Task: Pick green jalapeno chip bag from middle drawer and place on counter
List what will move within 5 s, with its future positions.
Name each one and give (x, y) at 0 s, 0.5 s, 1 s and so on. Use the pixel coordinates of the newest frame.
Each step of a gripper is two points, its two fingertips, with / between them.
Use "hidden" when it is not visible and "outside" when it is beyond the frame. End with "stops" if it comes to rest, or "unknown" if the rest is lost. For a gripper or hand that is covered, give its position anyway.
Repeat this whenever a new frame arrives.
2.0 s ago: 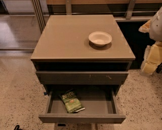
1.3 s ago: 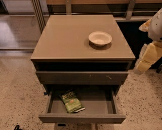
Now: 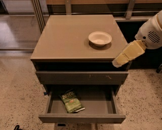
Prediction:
robot gripper: (115, 64)/(136, 37) (104, 74)/(126, 50) (94, 83)/(115, 63) (92, 85)/(114, 67) (89, 92)/(111, 76) (86, 96)/(106, 81) (82, 101)/(100, 87) (80, 101)/(99, 88) (78, 102)/(97, 91) (76, 104)/(93, 94) (72, 104)/(88, 96)

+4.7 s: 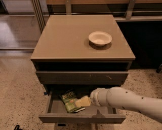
robot gripper: (75, 104)/(92, 95) (70, 105)/(87, 96) (69, 105)/(85, 97) (70, 105)/(86, 98) (70, 105)/(85, 98) (68, 105)/(83, 98) (66, 105)/(81, 98) (64, 106)/(79, 98) (63, 106)/(77, 98) (63, 107)/(77, 99) (66, 106)/(77, 100)

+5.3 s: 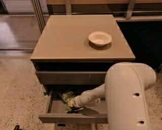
green jalapeno chip bag: (71, 101) (68, 102) (67, 102) (70, 99) (74, 98) (72, 94) (71, 90) (66, 82) (64, 76) (62, 70) (64, 58)
robot gripper: (69, 104)/(76, 101) (68, 105)/(73, 102) (68, 104)/(72, 101) (72, 102)/(76, 99) (76, 102)/(80, 99) (75, 99)/(79, 96) (73, 96)/(78, 92) (69, 89)/(74, 85) (68, 83)/(73, 79) (66, 78)/(71, 73) (68, 66)/(74, 61)

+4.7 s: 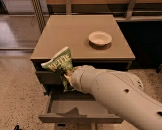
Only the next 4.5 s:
green jalapeno chip bag: (62, 68) (65, 52) (67, 41) (66, 32) (67, 30) (67, 31) (68, 32) (70, 36) (70, 37) (69, 38)
robot gripper: (65, 76)/(71, 71) (69, 61)/(75, 56) (71, 50)/(76, 46) (70, 40)/(76, 37) (70, 37)/(75, 34) (69, 38)/(74, 35) (69, 39)/(74, 36) (71, 41)/(76, 38) (71, 42)/(76, 40) (70, 43)/(75, 40)

